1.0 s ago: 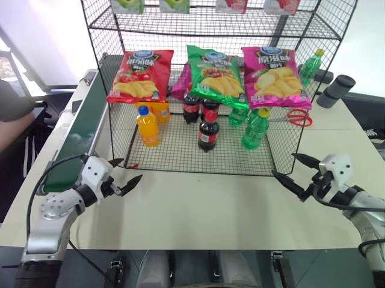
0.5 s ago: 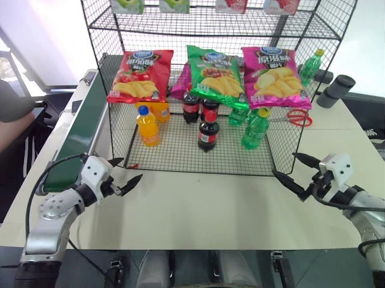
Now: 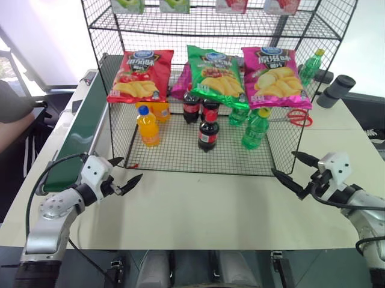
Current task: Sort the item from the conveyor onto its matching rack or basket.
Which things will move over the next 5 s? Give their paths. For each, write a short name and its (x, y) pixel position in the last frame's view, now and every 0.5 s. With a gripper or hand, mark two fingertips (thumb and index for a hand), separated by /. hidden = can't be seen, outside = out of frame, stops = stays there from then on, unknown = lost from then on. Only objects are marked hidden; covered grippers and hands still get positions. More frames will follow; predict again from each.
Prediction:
cola bottle with red cap: (208, 132) (208, 132) (208, 132) (208, 132) (116, 119) (54, 48) (98, 46) (97, 61) (89, 75) (81, 92) (68, 115)
left gripper: (124, 158)/(143, 173) (125, 157)/(143, 173) (122, 156)/(141, 172) (120, 154)/(140, 170) (122, 151)/(142, 166) (123, 151)/(144, 166) (120, 152)/(141, 166) (109, 149)/(131, 161) (59, 141)/(88, 143) (55, 142)/(85, 142) (53, 142)/(82, 142)
right gripper: (291, 152)/(271, 168) (289, 153)/(268, 169) (285, 155)/(266, 172) (283, 156)/(263, 172) (280, 151)/(261, 167) (278, 151)/(259, 168) (276, 151)/(257, 168) (272, 149)/(253, 167) (255, 150)/(239, 169) (211, 158)/(197, 183) (193, 161)/(181, 190)
human hand: outside outside outside (205, 112)/(215, 115) (71, 81)/(88, 78) (32, 25)/(41, 23) (81, 27)/(94, 20) (66, 31)/(91, 19) outside outside outside

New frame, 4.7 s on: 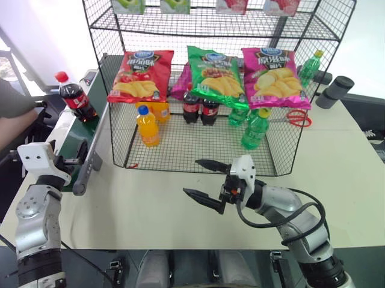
cola bottle with red cap: (76, 99) (62, 125) (52, 145) (65, 147) (144, 159) (194, 168) (204, 159) (209, 140) (205, 132) stops
left gripper: (55, 140)/(85, 139) (52, 144)/(80, 144) (50, 148)/(75, 147) (65, 148)/(88, 147) (146, 156)/(158, 174) (198, 163)/(203, 191) (185, 160)/(195, 185) (158, 153)/(173, 172) (151, 150)/(171, 167) (157, 145)/(176, 163) (126, 145)/(146, 160)
right gripper: (195, 161)/(182, 188) (192, 162)/(180, 190) (190, 162)/(179, 192) (190, 162)/(179, 191) (194, 155)/(181, 181) (198, 152)/(183, 175) (208, 145)/(190, 161) (215, 129)/(197, 137) (212, 124)/(194, 128) (214, 124)/(194, 134) (250, 141)/(230, 158)

